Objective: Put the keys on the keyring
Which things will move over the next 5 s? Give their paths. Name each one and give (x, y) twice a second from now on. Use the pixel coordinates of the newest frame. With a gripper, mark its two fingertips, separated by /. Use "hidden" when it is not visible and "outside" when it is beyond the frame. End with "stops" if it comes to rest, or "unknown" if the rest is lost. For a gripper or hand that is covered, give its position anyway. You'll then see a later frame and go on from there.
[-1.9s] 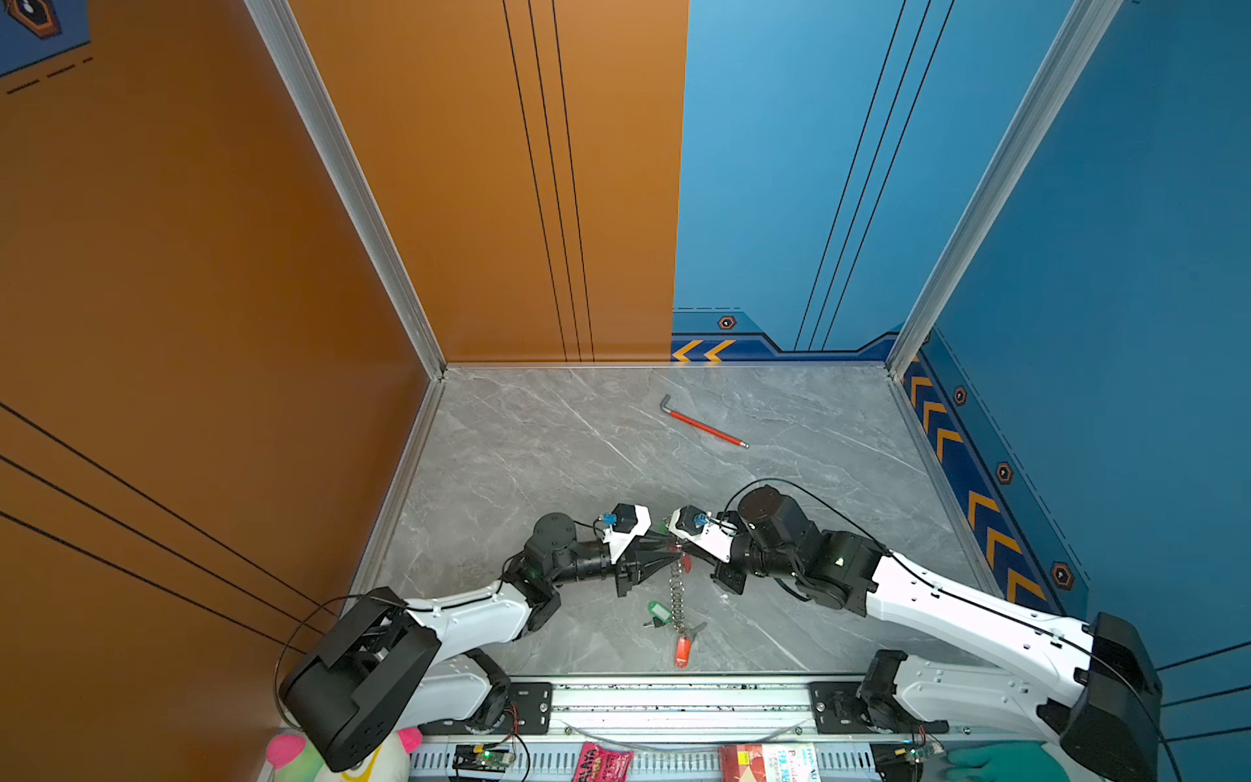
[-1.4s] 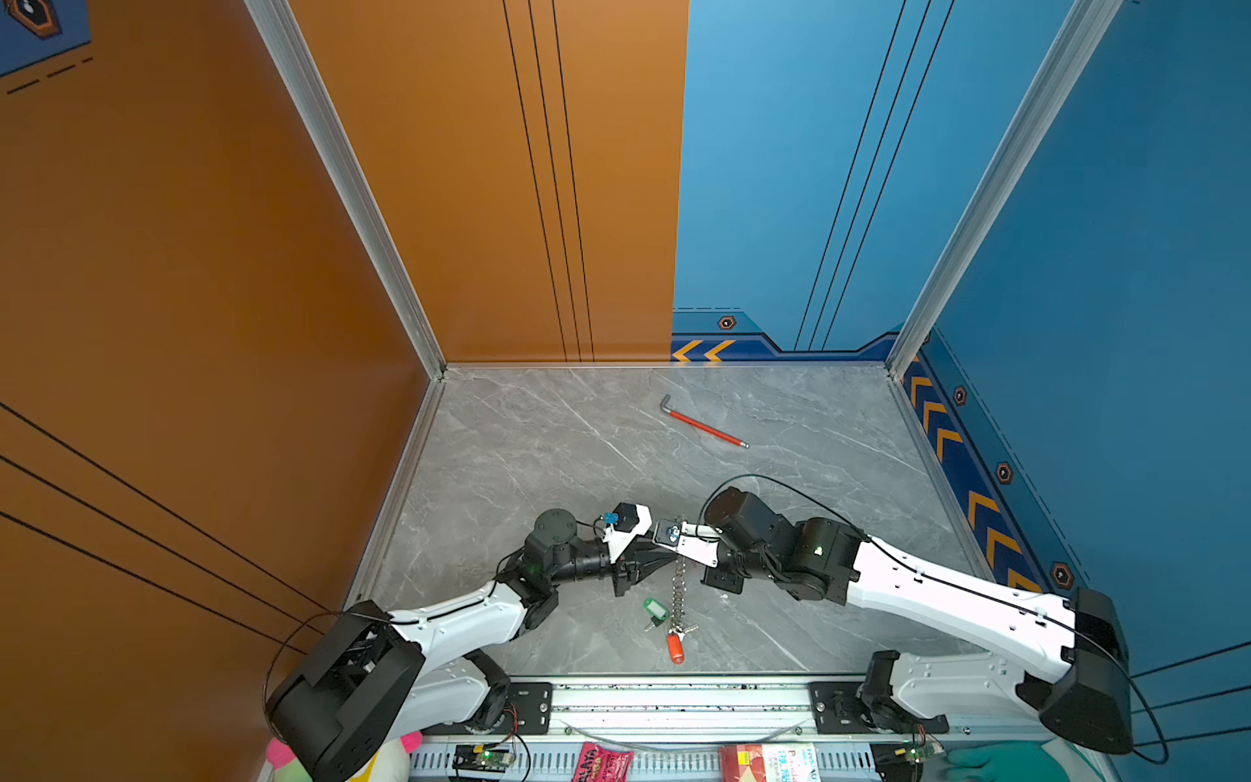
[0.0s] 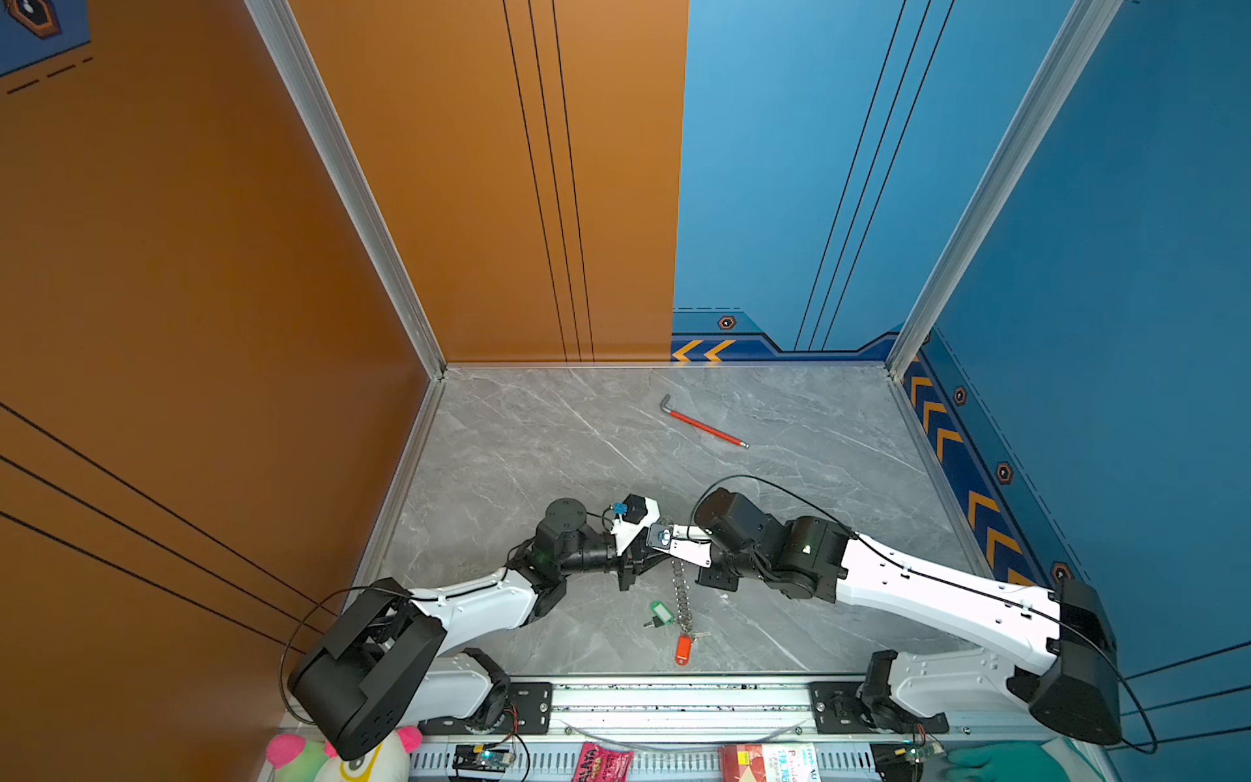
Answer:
robot's right gripper: (686, 546)/(686, 546) (689, 539)/(691, 533) (688, 528)/(692, 520) (686, 538)/(690, 530) (691, 535)/(695, 527) (691, 552)/(695, 540) (689, 555)/(691, 548) (688, 551)/(689, 551) (689, 543)/(689, 542) (683, 546)/(684, 546) (677, 548)/(677, 545)

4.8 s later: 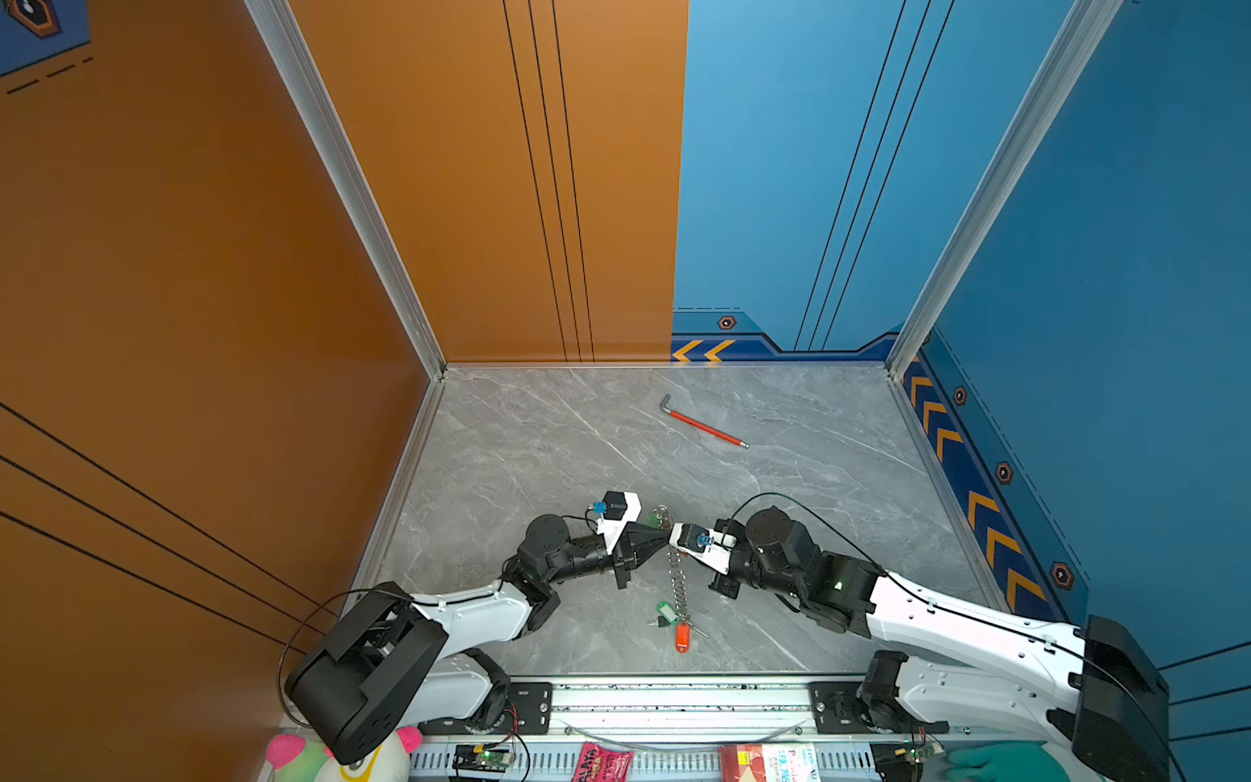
key with red tag: hidden (679, 541) (680, 554) stops

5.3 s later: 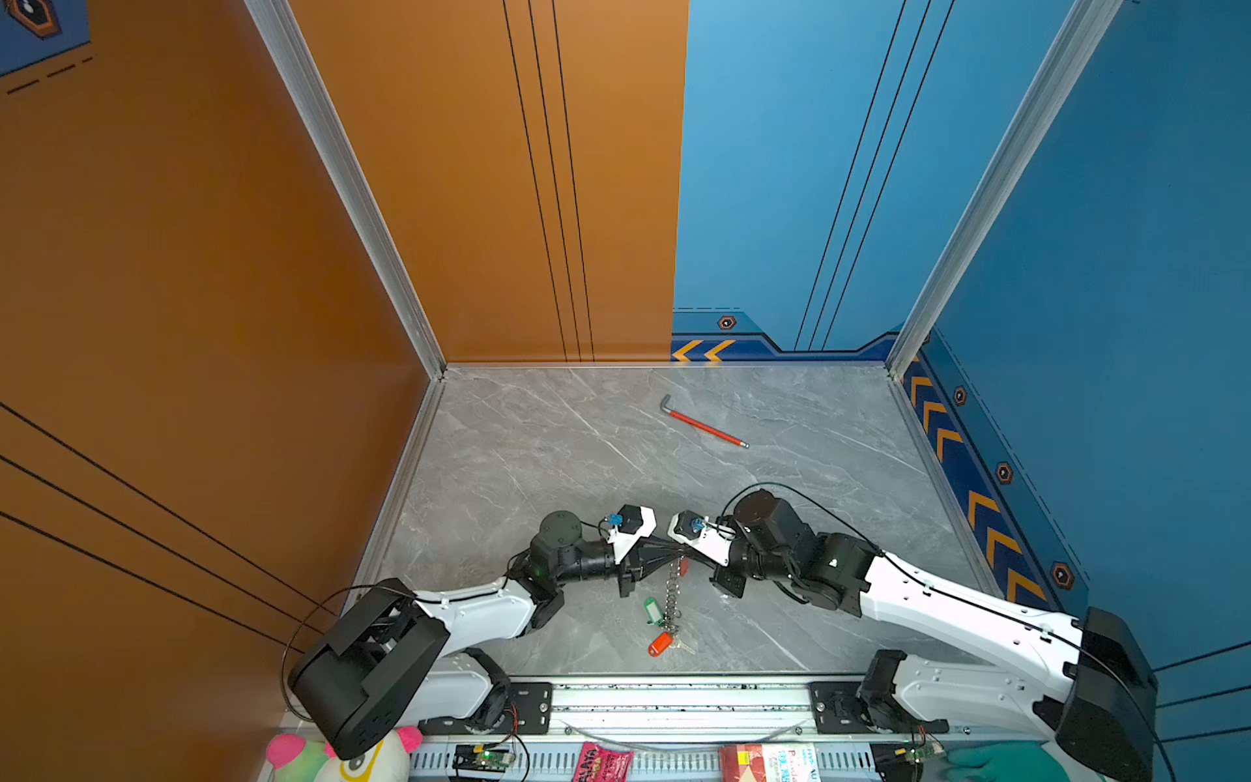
large metal keyring with tagged keys: (674, 579) (674, 578) (673, 577) (658, 564) (637, 565) (634, 566) (639, 565) (641, 558) (642, 543) (651, 531) (670, 512)
key with red tag: (682, 565) (682, 563) (680, 556) (664, 533) (621, 546) (614, 548) (623, 544) (627, 544) (633, 542) (645, 543) hidden
robot's left gripper: (680, 548)/(681, 554) (682, 550)/(683, 551) (679, 541)/(679, 541) (658, 525)/(658, 526) (602, 540)/(602, 540) (596, 548)/(596, 548) (609, 543)/(609, 543) (611, 538)/(612, 539) (614, 539)/(614, 540) (610, 535)/(623, 541) (570, 511)/(601, 521)
robot's right gripper: (686, 554)/(686, 553) (686, 551)/(686, 551) (690, 560)/(695, 549) (688, 553)/(702, 538) (667, 535)/(683, 524) (657, 558)/(677, 544) (646, 557)/(666, 541) (647, 544)/(663, 531) (654, 530)/(659, 526) (673, 511)/(677, 507) (708, 469)/(710, 465)

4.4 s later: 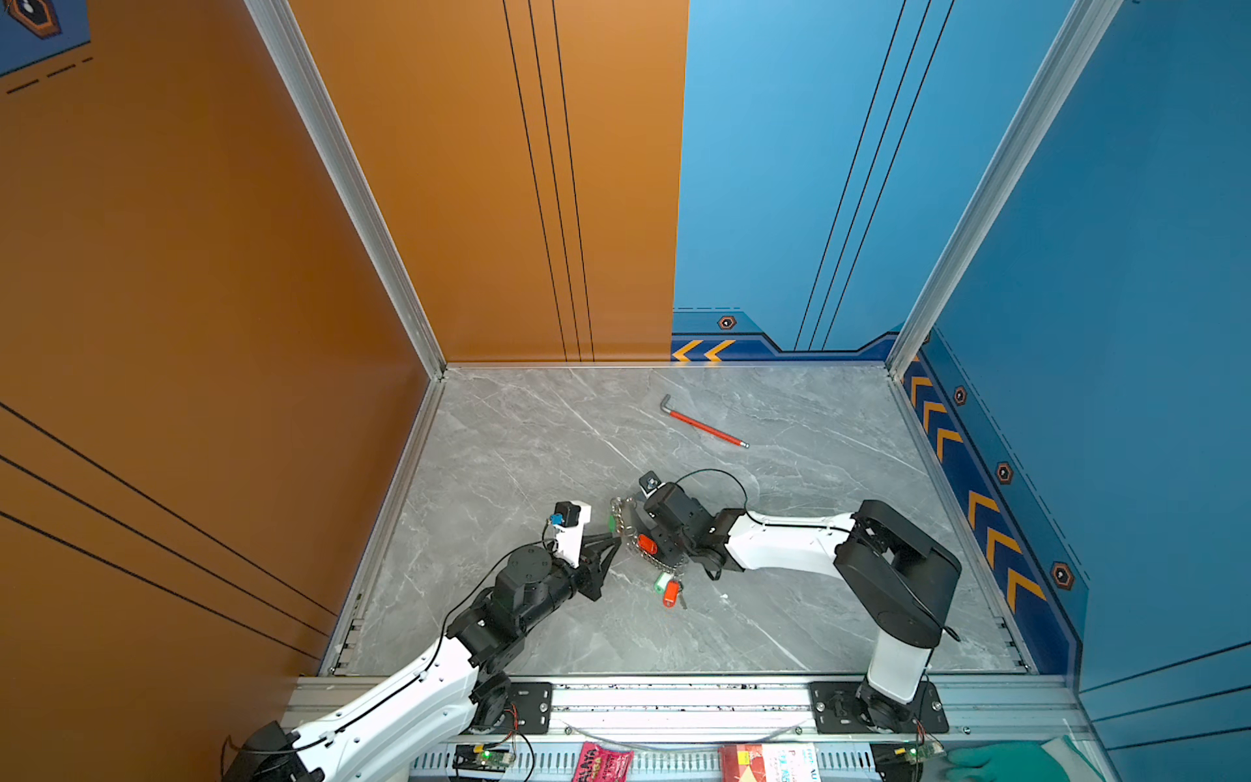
large metal keyring with tagged keys: (647, 536) (665, 512) (691, 509) (717, 506) (754, 505) (778, 506) stops
key with red tag: (645, 543) hidden hidden (694, 510) (713, 502) (733, 498) stops
robot's left gripper: (613, 537)/(620, 541) (580, 514)/(609, 526) (559, 512)/(591, 522) (558, 514)/(590, 523) (560, 513)/(592, 523) (561, 514)/(593, 524) (562, 516)/(594, 526) (550, 500)/(598, 510) (465, 480)/(516, 469) (471, 483)/(518, 476) (481, 477)/(528, 472)
robot's right gripper: (665, 520)/(670, 516) (703, 472)/(707, 468) (713, 460)/(714, 456) (751, 461)/(753, 457) (801, 480)/(805, 477) (815, 490)/(827, 483) (814, 489)/(843, 478) (801, 491)/(843, 489) (840, 477)/(893, 489) (813, 474)/(863, 478) (818, 468)/(867, 476)

